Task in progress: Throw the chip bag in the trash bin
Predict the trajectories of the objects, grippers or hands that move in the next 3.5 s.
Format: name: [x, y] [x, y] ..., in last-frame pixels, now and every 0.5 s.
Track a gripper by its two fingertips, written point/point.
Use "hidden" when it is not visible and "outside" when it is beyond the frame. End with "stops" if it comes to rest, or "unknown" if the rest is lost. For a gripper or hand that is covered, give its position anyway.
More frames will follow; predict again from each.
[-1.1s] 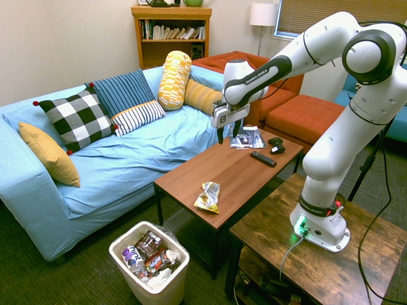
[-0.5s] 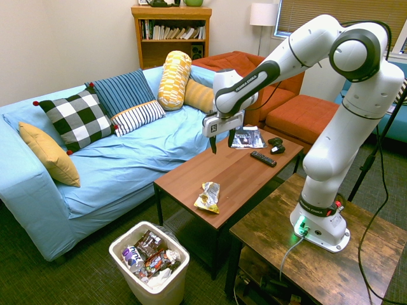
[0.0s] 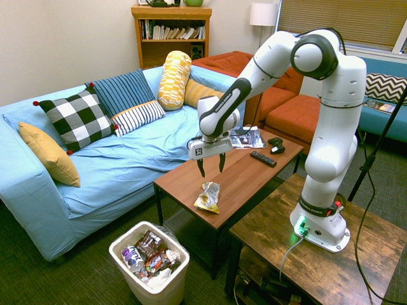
crumpled yellow chip bag: [208, 198] [208, 198] [207, 197] [210, 195] [205, 191] [197, 189] [172, 197] [156, 224]
robot gripper: [203, 177]/[221, 172] [199, 189]/[215, 184] [198, 194]/[214, 189] [201, 195]/[211, 191] [199, 190]/[205, 187] [192, 186]/[195, 184] [168, 194]/[171, 192] [151, 220]/[154, 219]

